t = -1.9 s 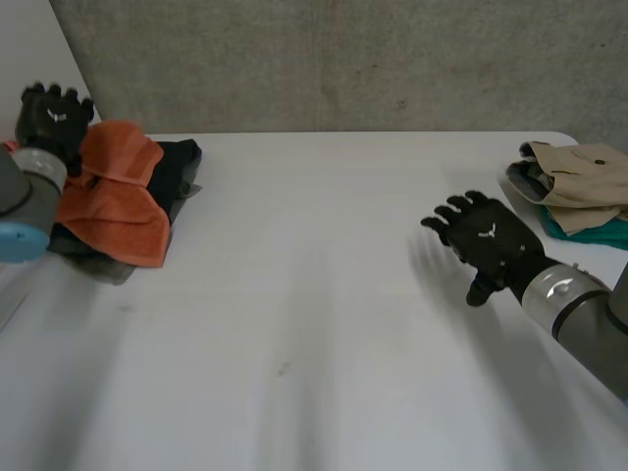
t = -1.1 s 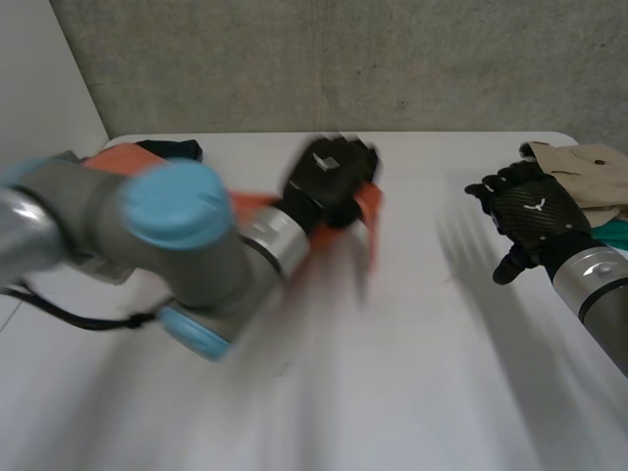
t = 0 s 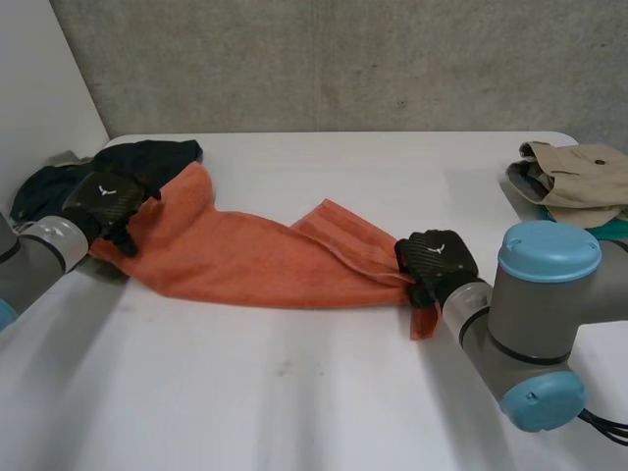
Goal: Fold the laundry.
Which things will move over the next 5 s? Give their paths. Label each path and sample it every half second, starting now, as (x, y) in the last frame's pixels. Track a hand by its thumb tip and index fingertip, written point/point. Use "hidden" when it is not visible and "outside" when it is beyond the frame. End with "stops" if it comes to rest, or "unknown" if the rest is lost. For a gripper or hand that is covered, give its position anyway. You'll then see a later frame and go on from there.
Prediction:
orange towel: (267, 255) (309, 252) (347, 251) (366, 257) (361, 177) (332, 184) (327, 245) (337, 250) (350, 258) (380, 172) (391, 106)
left robot hand: (132, 252)/(159, 196) (188, 253)/(218, 182) (233, 246)/(264, 169) (237, 212)/(252, 165) (216, 123)/(223, 91) (215, 209)/(235, 152) (182, 313)/(212, 245) (148, 281)/(174, 227) (145, 228)/(159, 191) (131, 121)/(140, 101) (124, 81)/(135, 64)
right robot hand: (414, 297)/(401, 267) (439, 235)/(420, 203) (464, 186)/(440, 155) (485, 194)/(466, 168) (493, 129)/(479, 98) (473, 188)/(457, 152) (470, 273)/(451, 239) (495, 259)/(474, 227) (531, 237)/(504, 208) (562, 147)/(545, 120) (548, 124)/(549, 94)

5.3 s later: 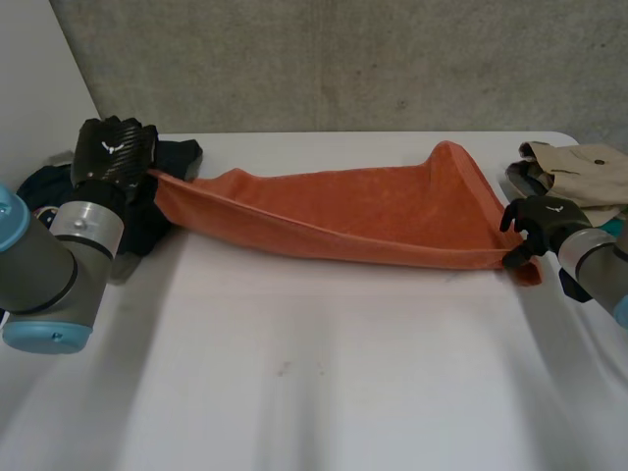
orange towel: (358, 214) (358, 236) (354, 232) (340, 167) (327, 193) (337, 298) (330, 263) (334, 266) (339, 269) (337, 277) (336, 285)
left robot hand: (140, 190)/(152, 160) (117, 238)/(129, 206) (96, 227)/(110, 191) (122, 126)/(131, 89) (128, 226)/(144, 189) (96, 357)/(131, 307) (146, 242)/(159, 204) (177, 252)/(196, 188) (208, 261)/(233, 172) (200, 256)/(224, 159) (191, 250)/(215, 146)
right robot hand: (506, 262)/(503, 229) (566, 277)/(554, 252) (609, 222)/(590, 188) (565, 133)/(549, 101) (534, 211)/(514, 180) (581, 311)/(547, 279) (509, 222)/(491, 193) (533, 250)/(516, 225) (556, 279)/(542, 258) (401, 310)/(380, 286) (245, 341)/(218, 314)

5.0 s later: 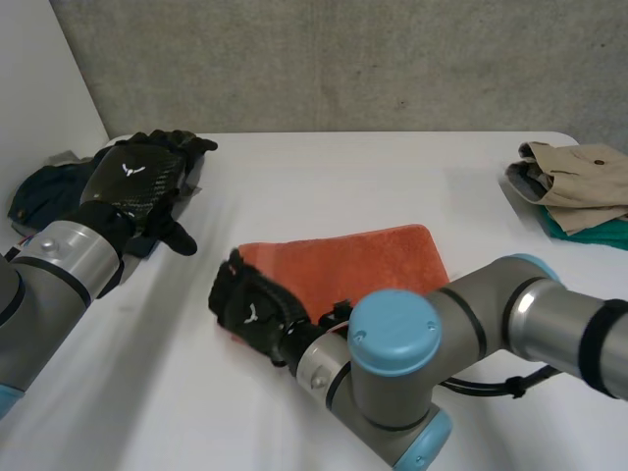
orange towel: (336, 285) (324, 288) (311, 291) (302, 294) (295, 297) (327, 244) (386, 154) (549, 145) (592, 161) stops
left robot hand: (191, 250)/(215, 146) (221, 248)/(241, 148) (250, 246)/(268, 150) (281, 250)/(308, 157) (314, 264)/(368, 171) (322, 251)/(388, 158) (312, 220)/(381, 127) (318, 223)/(383, 127) (333, 230)/(401, 132) (248, 194)/(302, 94) (97, 137)/(113, 65)
right robot hand: (245, 341)/(218, 314) (283, 320)/(258, 266) (320, 298)/(298, 218) (341, 304)/(314, 211) (338, 351)/(295, 264) (363, 291)/(326, 215) (408, 159)/(390, 97) (569, 161)/(573, 110) (616, 207)/(613, 132) outside (505, 216)/(483, 121)

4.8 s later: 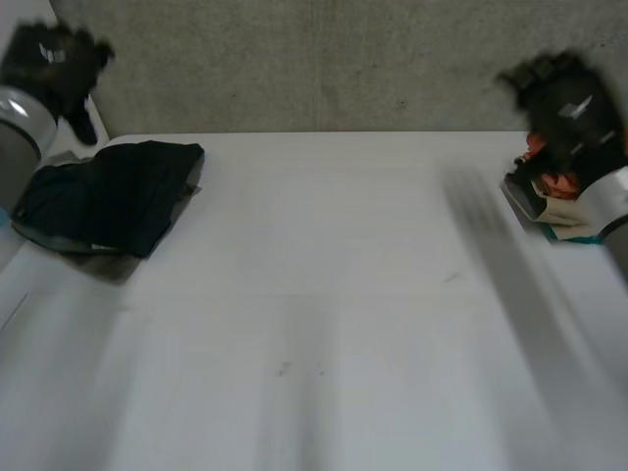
dark navy shorts: (110, 196) (112, 180) (242, 267) (273, 301) (273, 304) (344, 259) (364, 262) (365, 265) (358, 211) (354, 196) (329, 44)
left robot hand: (90, 141)/(108, 51) (107, 131)/(119, 85) (324, 208)/(344, 172) (253, 230)/(299, 168) (177, 312)/(193, 276) (336, 307)/(352, 265) (275, 254)/(311, 192) (229, 277)/(253, 236) (177, 179)/(195, 142) (189, 124)/(205, 88) (147, 5)/(162, 0)
right robot hand: (514, 179)/(500, 77) (491, 273)/(458, 187) (505, 280)/(475, 193) (457, 313)/(438, 222) (402, 297)/(384, 258) (398, 187)/(376, 148) (475, 203)/(457, 123) (444, 331)/(425, 268) (486, 228)/(462, 180) (478, 146)/(458, 109) (489, 5)/(476, 0)

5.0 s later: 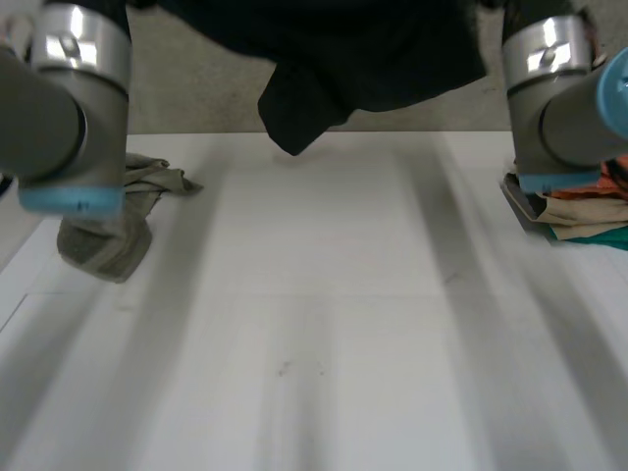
dark navy shorts: (329, 44) (314, 245) (314, 337) (314, 337) (309, 332) (309, 332) (313, 330) (329, 348) (340, 341) (343, 307) (345, 273)
left robot hand: (147, 5)/(162, 0) (202, 347)/(225, 296) (199, 320)/(238, 231) (238, 258)/(259, 218) (184, 277)/(194, 241) (190, 269)/(200, 228) (217, 404)/(235, 357) (224, 465)/(241, 443) (225, 417)/(242, 395) (232, 327)/(252, 276) (238, 238)/(263, 158)
right robot hand: (489, 5)/(476, 0) (442, 278)/(415, 240) (479, 374)/(450, 335) (475, 373)/(446, 332) (474, 363)/(444, 316) (474, 365)/(446, 316) (468, 343)/(444, 297) (490, 395)/(463, 353) (498, 414)/(469, 365) (485, 375)/(458, 315) (472, 337)/(446, 265)

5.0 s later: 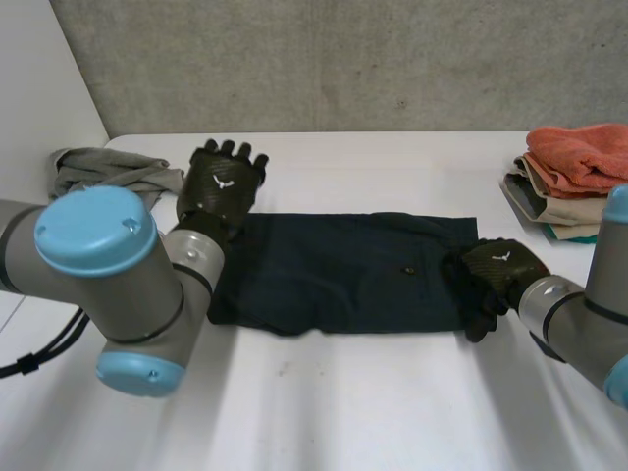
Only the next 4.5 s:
orange towel: (589, 160) (589, 160) (589, 160) (589, 160) (589, 160) (589, 161) (589, 162) (589, 163) (588, 168) (586, 174)
dark navy shorts: (345, 273) (359, 277) (367, 283) (365, 292) (362, 301) (407, 267) (484, 205) (561, 143) (593, 127) (596, 142)
left robot hand: (238, 238)/(263, 158) (231, 248)/(253, 152) (244, 249)/(269, 147) (287, 239)/(324, 142) (331, 230)/(378, 137) (350, 215)/(405, 120) (354, 198)/(412, 97) (357, 181)/(419, 74) (369, 180)/(438, 66) (388, 188)/(464, 68)
right robot hand: (472, 337)/(446, 265) (382, 332)/(359, 277) (341, 330)/(319, 281) (371, 334)/(351, 271) (402, 337)/(384, 261) outside outside outside outside outside

